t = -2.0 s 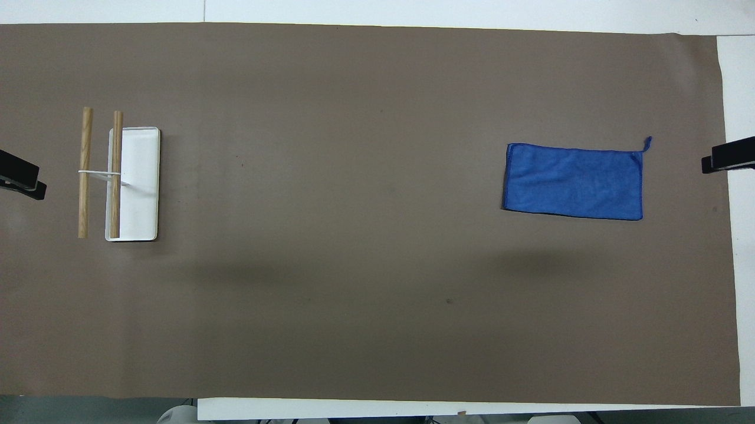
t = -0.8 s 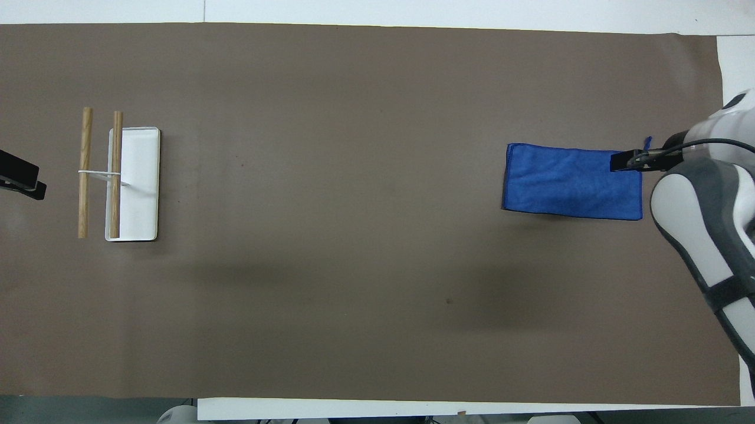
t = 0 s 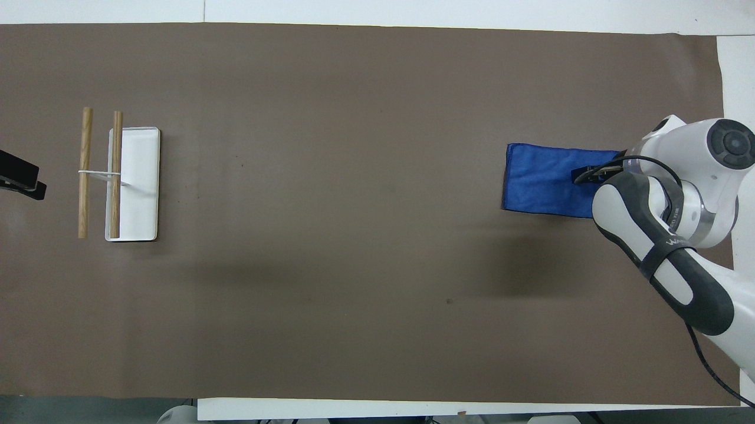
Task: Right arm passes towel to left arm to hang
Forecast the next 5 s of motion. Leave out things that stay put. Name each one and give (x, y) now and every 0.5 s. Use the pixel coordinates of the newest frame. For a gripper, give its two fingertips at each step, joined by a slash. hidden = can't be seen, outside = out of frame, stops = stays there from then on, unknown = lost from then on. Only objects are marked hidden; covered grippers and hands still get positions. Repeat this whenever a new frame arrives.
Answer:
blue towel: (573, 181) (576, 181) (561, 181) (515, 180) (404, 180) (298, 172) (268, 178) (264, 178) (260, 176) (253, 171) (248, 168)
robot's left gripper: (40, 193)/outside (40, 193)/outside (40, 193)/outside (40, 193)/outside (46, 193)/outside (97, 164)/(43, 198) (143, 131)/(141, 189) (198, 154)/(201, 209) (217, 151)/(230, 203) (223, 142)/(235, 176) (226, 151)/(227, 153)
robot's right gripper: (614, 176)/(574, 178) (602, 178)/(579, 179) (581, 179)/(575, 179) (528, 168)/(522, 166) (410, 169)/(404, 163) (309, 157)/(306, 149) (281, 162)/(279, 153) (279, 163)/(277, 154) (277, 161)/(275, 152) (272, 155)/(270, 146) (270, 154)/(268, 145)

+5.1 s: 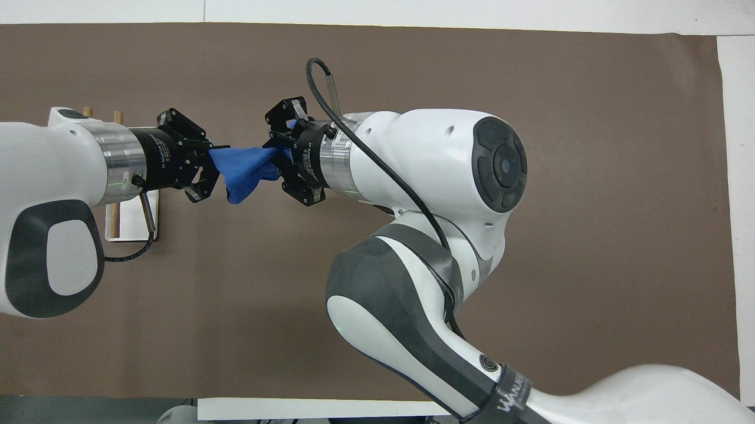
blue towel: (248, 167) (244, 169) (203, 154) (156, 154) (133, 152) (110, 142) (94, 137) (95, 143) (92, 147) (97, 148) (112, 152)
robot's left gripper: (226, 151)/(227, 153) (226, 151)/(226, 152) (195, 137)/(196, 138) (120, 127)/(121, 129) (90, 118)/(90, 120) (55, 109)/(55, 110) (30, 99)/(29, 100) (39, 118)/(38, 122) (15, 119)/(15, 121) (17, 122)/(13, 133) (4, 124)/outside
robot's right gripper: (270, 154)/(268, 145) (271, 159)/(267, 141) (319, 171)/(288, 121) (498, 156)/(446, 142) (684, 156)/(619, 152) (714, 164)/(647, 161) (700, 169)/(637, 166) (701, 169)/(637, 166) (707, 170)/(643, 166) stops

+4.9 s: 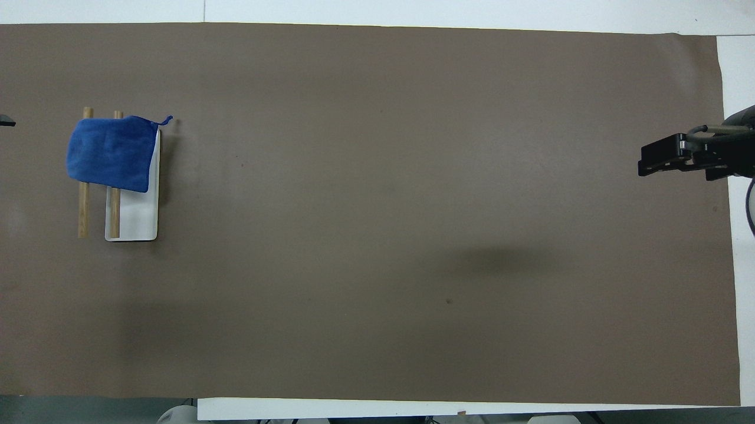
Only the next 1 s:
robot's left gripper: (8, 124)/outside (18, 129)/outside (43, 172)/outside

